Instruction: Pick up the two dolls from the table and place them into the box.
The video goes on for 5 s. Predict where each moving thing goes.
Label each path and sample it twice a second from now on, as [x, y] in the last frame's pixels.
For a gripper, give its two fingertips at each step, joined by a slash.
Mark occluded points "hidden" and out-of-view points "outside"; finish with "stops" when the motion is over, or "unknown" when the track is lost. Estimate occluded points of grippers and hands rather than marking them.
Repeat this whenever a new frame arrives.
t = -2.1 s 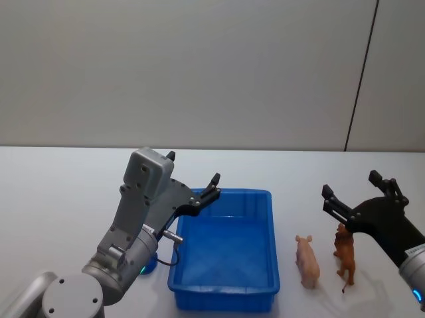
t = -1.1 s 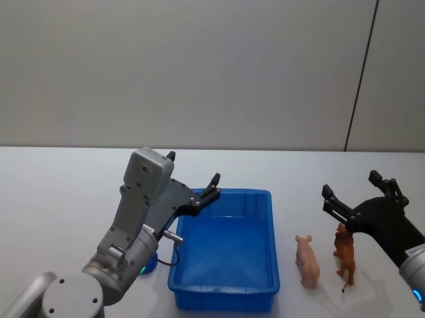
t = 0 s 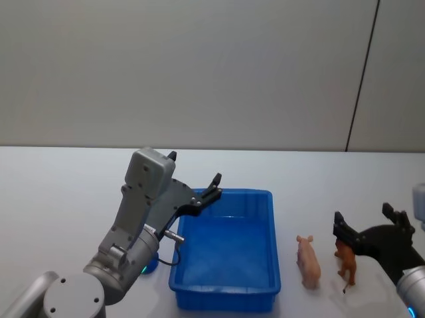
brown toy lion: [345, 253] [345, 253] [345, 253] [344, 252] [341, 245] [330, 220] [286, 229] [235, 248] [216, 255] stops
robot's right gripper: [335, 219]/[379, 209] [332, 236]/[374, 227] [328, 252]/[368, 243] [332, 261]/[359, 256] [335, 257]/[348, 255] [325, 233]/[337, 230] [292, 221]/[303, 217] [254, 227]/[270, 218] [243, 233]/[277, 217] [268, 230]/[307, 217] [288, 241]/[328, 229]

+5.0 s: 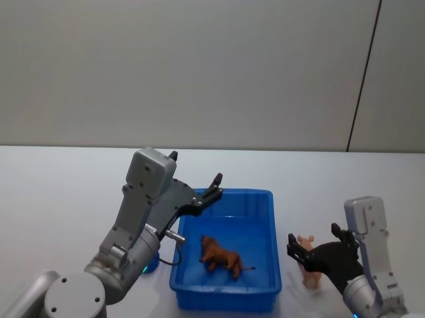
brown toy lion: [219, 256] [219, 256] [219, 256] [219, 256] [219, 256] [219, 256] [209, 261] stops
pink toy pig: [307, 262] [307, 262] [307, 262] [305, 252] [301, 223] [276, 205] [234, 229] [232, 237] stops
robot's left gripper: [172, 154]/[214, 174] [172, 153]/[214, 174] [172, 154]/[214, 174] [172, 153]/[214, 174] [172, 154]/[214, 174] [172, 153]/[214, 174] [172, 154]/[214, 174] [172, 154]/[214, 174] [172, 154]/[214, 174] [160, 162]/[202, 181] [137, 180]/[178, 194]
robot's right gripper: [288, 241]/[328, 229] [287, 259]/[326, 247] [288, 268]/[315, 259] [294, 260]/[309, 255] [292, 229]/[308, 224] [265, 215]/[280, 209] [240, 224]/[271, 210] [255, 226]/[294, 212] [289, 226]/[330, 216] [302, 227]/[343, 218] [305, 227]/[347, 219]

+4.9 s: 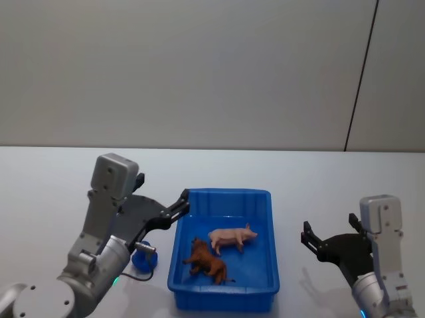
round blue toy: [145, 258] [145, 258] [145, 258] [145, 258] [145, 258] [145, 257] [145, 254] [148, 236] [165, 208] [209, 235] [234, 256]
robot's left gripper: [140, 176]/[182, 191] [129, 197]/[169, 208] [122, 213]/[160, 222] [119, 224]/[156, 233] [119, 233]/[155, 242] [130, 240]/[155, 247] [140, 243]/[150, 247] [144, 224]/[153, 227] [165, 192]/[171, 195] [196, 173]/[211, 183] [224, 164]/[251, 188]

